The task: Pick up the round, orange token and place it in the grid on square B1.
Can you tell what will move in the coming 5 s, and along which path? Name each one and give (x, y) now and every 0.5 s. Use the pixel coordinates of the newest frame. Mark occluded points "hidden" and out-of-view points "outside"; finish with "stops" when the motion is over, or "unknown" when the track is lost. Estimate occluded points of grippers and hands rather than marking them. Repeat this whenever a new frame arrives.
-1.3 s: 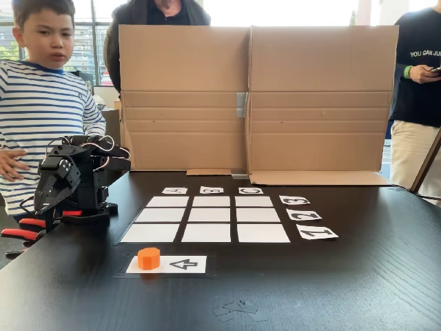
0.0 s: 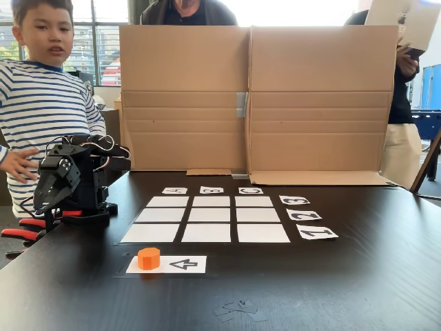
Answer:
black robot gripper: (38, 214) (45, 200) (52, 187) (62, 179) (85, 196) (101, 218) (113, 240) (122, 250) (133, 257) (138, 261) (141, 265)

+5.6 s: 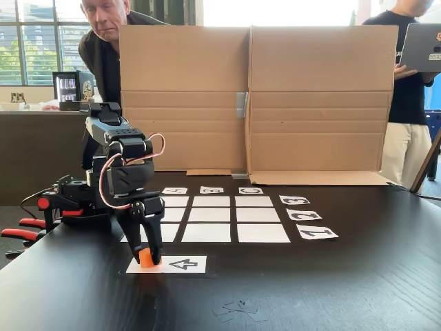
orange token: (150, 258) (145, 207) (167, 190) (181, 195) (193, 202) (203, 214) (205, 223) (206, 227) stops
black robot gripper: (139, 263) (134, 215) (156, 198) (172, 202) (184, 209) (194, 221) (196, 230) (196, 232) (194, 230) (183, 188) (100, 125)

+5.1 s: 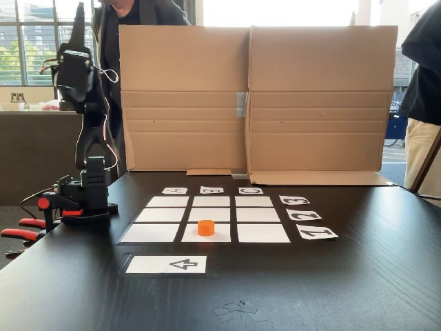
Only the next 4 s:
black robot gripper: (80, 112) (31, 142) (28, 179) (39, 202) (41, 211) stops

